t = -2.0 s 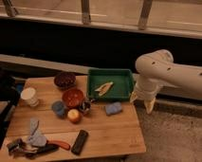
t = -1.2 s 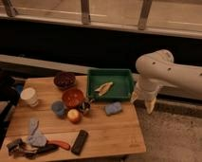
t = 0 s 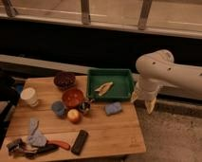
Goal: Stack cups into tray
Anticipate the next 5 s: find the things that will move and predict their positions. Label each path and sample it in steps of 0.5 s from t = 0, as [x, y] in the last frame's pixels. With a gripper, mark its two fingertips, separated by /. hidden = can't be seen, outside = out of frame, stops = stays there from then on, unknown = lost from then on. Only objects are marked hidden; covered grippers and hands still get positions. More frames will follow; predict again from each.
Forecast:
robot's right gripper: [134, 101]/[154, 113] [137, 101]/[156, 112] [128, 99]/[146, 107] [100, 98]/[119, 104] [88, 99]/[108, 104] [86, 100]/[105, 105] [69, 96]/[88, 101] [55, 99]/[75, 102] [54, 100]/[73, 103] [49, 106]/[67, 109] [55, 103]/[72, 107]

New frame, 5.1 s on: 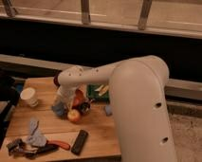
small blue cup: [59, 109] [59, 109] [57, 109] [50, 106] [41, 100] [30, 93] [19, 85] [19, 84] [22, 86] [23, 89] [24, 90]
robot's right gripper: [56, 103]/[73, 108] [55, 106]/[71, 111] [58, 108]/[64, 110] [59, 108]/[60, 108] [50, 101]/[52, 101] [37, 88]/[39, 88] [28, 83]/[29, 83] [30, 83]/[31, 83] [33, 84]/[35, 84] [28, 88]/[39, 88] [22, 89]/[45, 89]

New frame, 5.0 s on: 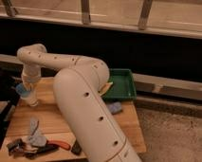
small blue cup: [24, 90] [29, 95] [29, 95] [29, 95] [29, 95] [29, 95] [27, 94] [23, 84] [34, 71] [41, 67] [52, 67]
white cup: [30, 97] [30, 97] [30, 97] [30, 97] [30, 97] [30, 97] [28, 96] [24, 85] [35, 72] [42, 67] [53, 67]
robot's right gripper: [22, 89]/[45, 89] [22, 89]/[44, 89] [22, 90]/[44, 90] [27, 92]/[48, 93] [29, 93]/[50, 95] [32, 95]/[47, 96] [37, 95]/[39, 95] [34, 86]/[35, 86] [47, 70]/[48, 70] [53, 69]/[55, 69] [61, 68]/[63, 69]

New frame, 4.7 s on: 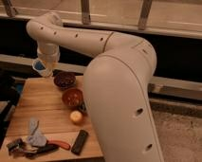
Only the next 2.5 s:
small blue cup: [41, 67] [60, 66] [77, 66] [84, 67] [86, 67] [95, 68]
white cup: [42, 67] [61, 67] [78, 67] [85, 68] [87, 69] [96, 69]
robot's right gripper: [54, 69]/[55, 69] [69, 69]/[70, 69] [87, 70]/[88, 71] [94, 70]/[96, 71] [95, 71]/[96, 71] [104, 72]/[105, 73]

